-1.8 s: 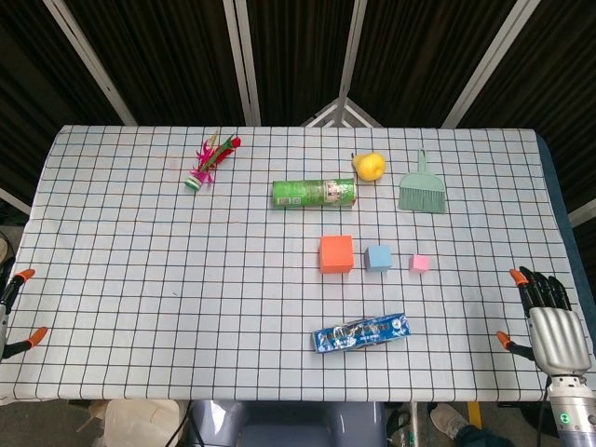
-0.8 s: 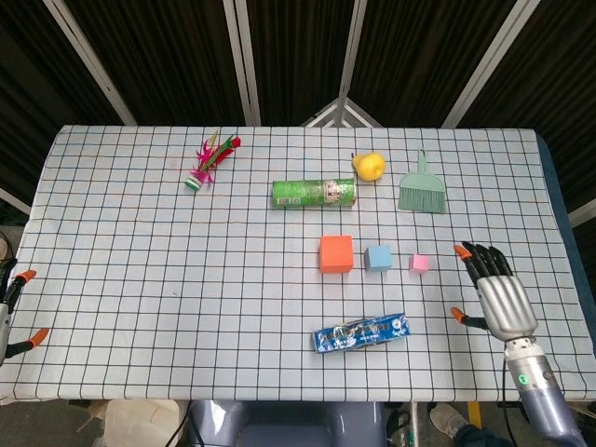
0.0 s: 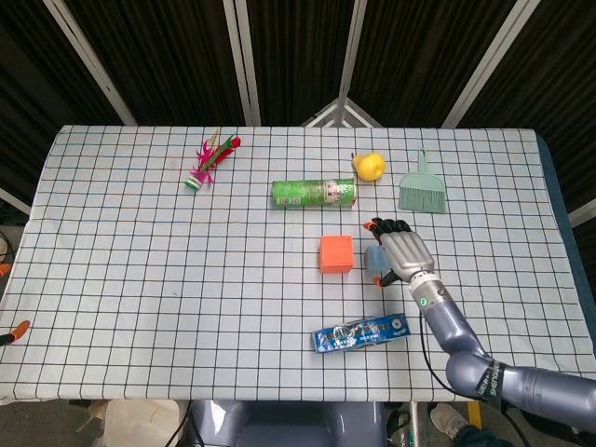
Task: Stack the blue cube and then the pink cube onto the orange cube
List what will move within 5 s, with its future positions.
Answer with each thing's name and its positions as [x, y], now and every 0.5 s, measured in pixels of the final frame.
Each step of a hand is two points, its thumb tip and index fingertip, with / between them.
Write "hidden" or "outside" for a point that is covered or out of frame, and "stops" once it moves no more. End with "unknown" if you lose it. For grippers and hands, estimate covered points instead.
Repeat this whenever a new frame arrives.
blue cube: [378, 258] [378, 258] [378, 258] [377, 256] [377, 254] [377, 254] [374, 248] [360, 244] [336, 247] [326, 247] [326, 246]
right robot hand: [375, 280]/[365, 225] [379, 276]/[371, 229] [381, 273]/[376, 234] [375, 271]/[370, 239] [372, 264]/[369, 237] [373, 262]/[370, 239] [370, 257]/[367, 233] [357, 255]/[353, 229] [332, 259]/[326, 232] [320, 259]/[315, 233] [321, 257]/[315, 232]

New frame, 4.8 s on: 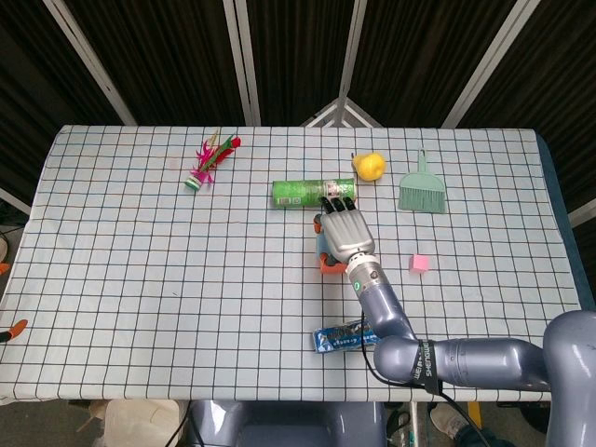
right robot hand: [323, 257]/[318, 231] [318, 257]/[310, 233] [323, 253]/[315, 229] [328, 253]/[319, 229] [331, 253]/[324, 232] [333, 251]/[326, 235] [333, 251]/[323, 229] [341, 249]/[329, 196] [330, 260]/[331, 206] [321, 261]/[328, 210] [340, 257]/[350, 210]

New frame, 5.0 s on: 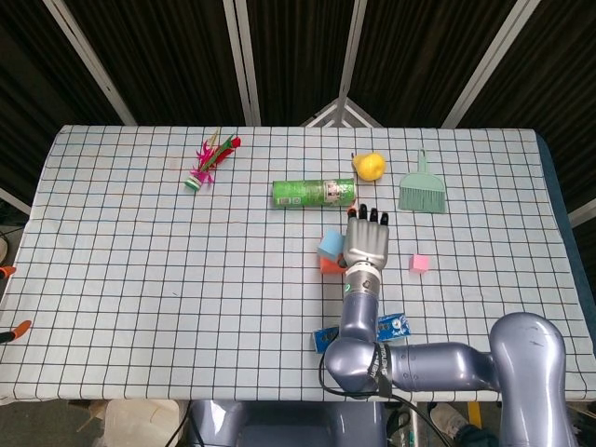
blue cube: [332, 245] [332, 245] [335, 248] [333, 245] [332, 244] [332, 243] [332, 243] [333, 241] [332, 239] [322, 247] [312, 256]
right robot hand: [341, 257]/[351, 210] [341, 264]/[350, 216] [348, 267]/[357, 216] [340, 282]/[352, 224] [329, 276]/[344, 221] [327, 271]/[341, 222] [331, 266]/[342, 226] [333, 261]/[343, 227] [333, 257]/[342, 225] [326, 266]/[330, 233] [317, 270]/[315, 239]

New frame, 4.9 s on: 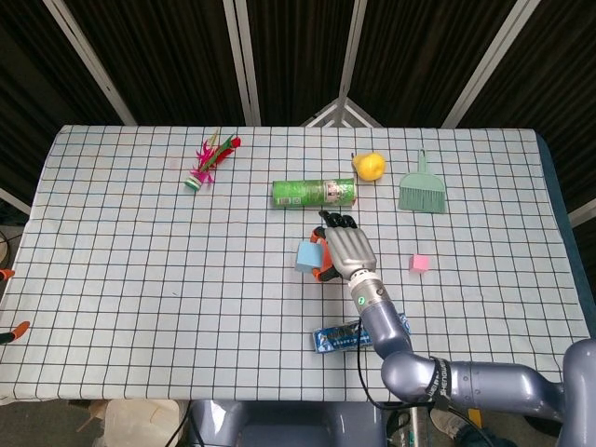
blue cube: [309, 257] [319, 253] [316, 248] [317, 246] [322, 245] [327, 246] [330, 246] [334, 245] [338, 244] stops
right robot hand: [315, 271]/[313, 240] [324, 268]/[322, 237] [323, 263]/[319, 232] [325, 261]/[320, 231] [330, 260]/[325, 229] [336, 259]/[329, 230] [339, 259]/[333, 230] [343, 259]/[336, 229] [347, 258]/[341, 228] stops

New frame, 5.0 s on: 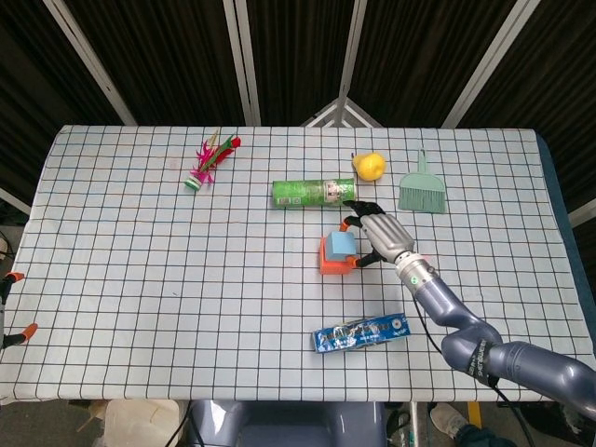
left robot hand: [36, 325]/[23, 276] [35, 324]/[22, 275] [35, 325]/[22, 276] [35, 325]/[22, 276] [35, 325]/[22, 276] [35, 325]/[22, 276] [35, 325]/[22, 276] [35, 325]/[22, 276] [35, 324]/[21, 275] [32, 324]/[17, 275] [26, 325]/[10, 276]
right robot hand: [347, 259]/[342, 230] [345, 260]/[338, 231] [345, 259]/[340, 230] [345, 260]/[338, 231] [344, 260]/[339, 230] [343, 261]/[337, 232] [345, 254]/[337, 223] [347, 260]/[336, 223] [352, 267]/[338, 222] [379, 273]/[367, 224] [404, 277]/[396, 237]

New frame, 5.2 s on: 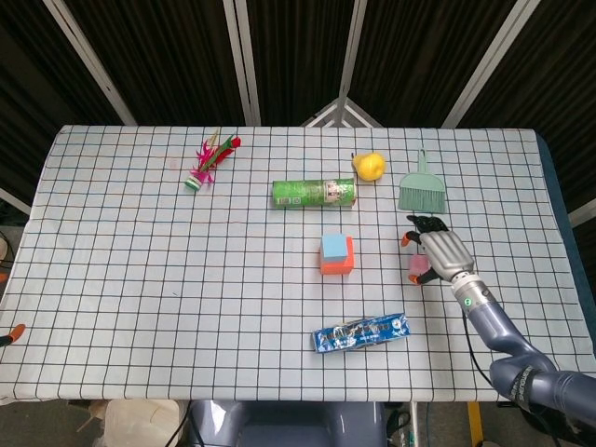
right robot hand: [410, 277]/[403, 244] [412, 271]/[407, 240] [418, 272]/[414, 241] [418, 273]/[415, 244] [417, 271]/[414, 243] [418, 270]/[415, 244] [418, 270]/[416, 245] [419, 271]/[416, 243] [420, 271]/[416, 242] [420, 271]/[418, 248] [419, 272]/[418, 250]

